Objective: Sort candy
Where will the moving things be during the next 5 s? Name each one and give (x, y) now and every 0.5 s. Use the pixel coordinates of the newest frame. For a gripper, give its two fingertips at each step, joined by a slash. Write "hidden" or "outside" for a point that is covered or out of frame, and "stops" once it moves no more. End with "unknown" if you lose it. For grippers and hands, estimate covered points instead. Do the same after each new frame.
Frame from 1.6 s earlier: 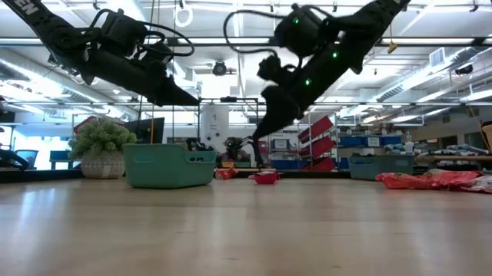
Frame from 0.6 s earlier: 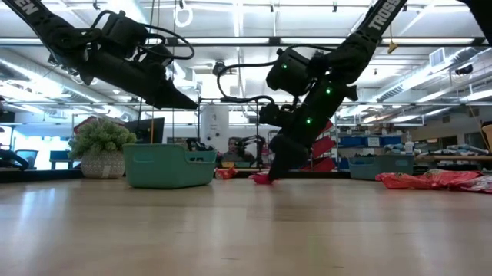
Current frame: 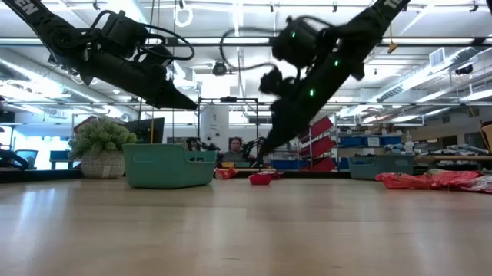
red candy bar: (260, 179) (260, 179) (260, 179) (263, 179) (266, 179) (266, 180) (267, 180) (266, 179) (263, 175) (220, 133) (191, 105)
robot's left gripper: (197, 107)/(197, 107) (197, 107)/(197, 107) (196, 108)/(196, 108) (195, 111)/(195, 111) (195, 111)/(195, 111) (195, 111)/(195, 111) (193, 115)/(193, 115) (192, 116)/(192, 116) (192, 116)/(192, 116) (192, 110)/(192, 110) (183, 84)/(183, 84)
robot's right gripper: (261, 150)/(261, 150) (257, 142)/(264, 146) (249, 173)/(273, 180) (253, 181)/(268, 180) (251, 160)/(252, 160) (244, 143)/(249, 144) (252, 179)/(267, 177) (256, 178)/(256, 178) (250, 168)/(250, 168) (218, 111)/(218, 111) (172, 113)/(172, 113)

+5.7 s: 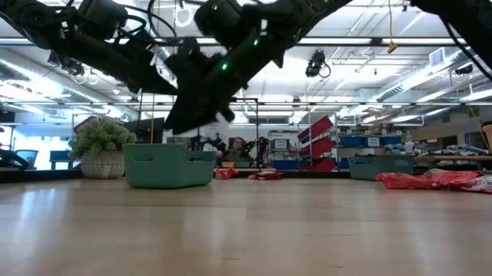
red candy bar: (418, 179) (418, 179) (418, 179) (418, 179) (409, 174) (361, 146) (314, 118) (261, 96) (187, 98) (166, 139) (163, 161)
robot's right gripper: (167, 123)/(175, 127) (252, 129)/(252, 129) (388, 130)/(387, 131) (440, 157)/(431, 155) (423, 173)/(415, 170) (434, 188)/(426, 184) (379, 158)/(378, 158) (248, 82)/(248, 83) (175, 93)/(176, 93) (168, 152)/(170, 153) (169, 157)/(178, 162)

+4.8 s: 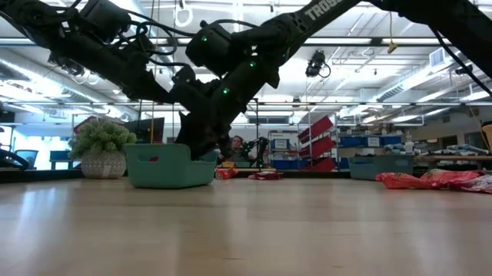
red candy bar: (458, 179) (458, 179) (458, 179) (458, 179) (458, 179) (458, 179) (458, 179) (455, 179) (433, 180) (424, 181) (424, 181)
robot's right gripper: (171, 159)/(176, 162) (163, 149)/(173, 152) (165, 177)/(165, 177) (180, 109)/(183, 112) (314, 127)/(314, 129) (440, 136)/(432, 137) (481, 161)/(465, 159) (489, 183)/(475, 178) (441, 178)/(440, 177) (410, 158)/(408, 157) (442, 185)/(428, 179)

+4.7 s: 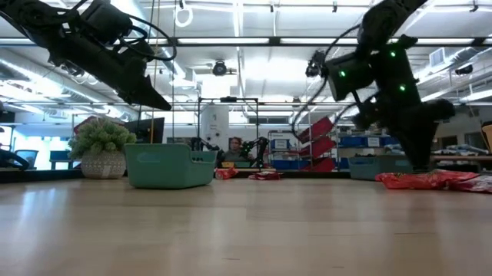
red candy bar: (424, 181) (424, 181) (376, 161) (296, 128) (216, 95) (185, 122) hidden hidden hidden hidden hidden
robot's left gripper: (170, 108)/(170, 108) (171, 107)/(171, 107) (171, 107)/(171, 107) (172, 106)/(172, 106) (175, 101)/(175, 101) (174, 102)/(174, 102) (174, 103)/(174, 103) (173, 105)/(173, 105) (166, 92)/(166, 92) (117, 110)/(117, 110) (30, 120)/(30, 120)
robot's right gripper: (427, 166)/(420, 165) (435, 186)/(425, 180) (407, 175)/(406, 174) (271, 108)/(272, 109) (211, 95)/(213, 98) (180, 122)/(182, 124) (177, 146)/(184, 150) (211, 125)/(214, 126) (251, 127)/(251, 127) (266, 98)/(266, 98) (263, 95)/(263, 95)

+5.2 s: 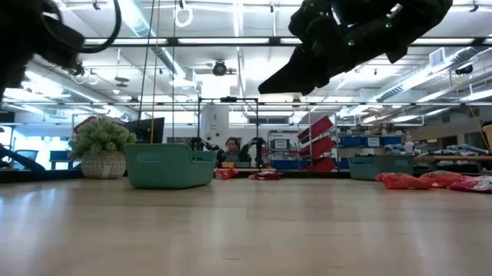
red candy bar: hidden hidden hidden hidden (31, 182) (30, 182) (28, 182) (94, 147) (159, 119) (192, 132) (188, 158)
robot's left gripper: outside outside outside (36, 173)/(36, 173) (59, 146)/(59, 146) (33, 163)/(25, 169) outside (57, 143)/(57, 144) (162, 121)/(163, 120) (184, 124)/(185, 123) (167, 137)/(172, 135)
robot's right gripper: (261, 89)/(261, 89) (262, 90)/(262, 90) (262, 90)/(262, 90) (262, 90)/(262, 90) (262, 90)/(262, 91) (262, 89)/(262, 91) (262, 89)/(262, 91) (264, 88)/(263, 90) (272, 63)/(272, 66) (275, 69)/(274, 71) (275, 69)/(274, 71)

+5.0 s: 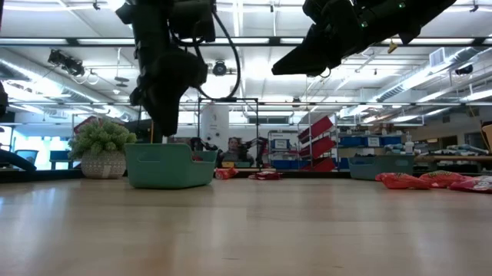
red candy bar: hidden hidden hidden hidden hidden hidden hidden hidden hidden (105, 134) (139, 146)
robot's left gripper: (167, 137)/(172, 135) (164, 122)/(164, 122) (55, 103)/(54, 103) outside outside outside outside outside outside (131, 118)/(131, 118) (177, 132)/(177, 132)
robot's right gripper: (275, 69)/(274, 71) (269, 76)/(269, 77) (245, 100)/(245, 100) (245, 101)/(245, 101) (245, 101)/(245, 101) (245, 102)/(245, 102) (246, 102)/(245, 103) (245, 102)/(245, 103) (245, 102)/(245, 103) (250, 108)/(249, 109) (262, 102)/(262, 103)

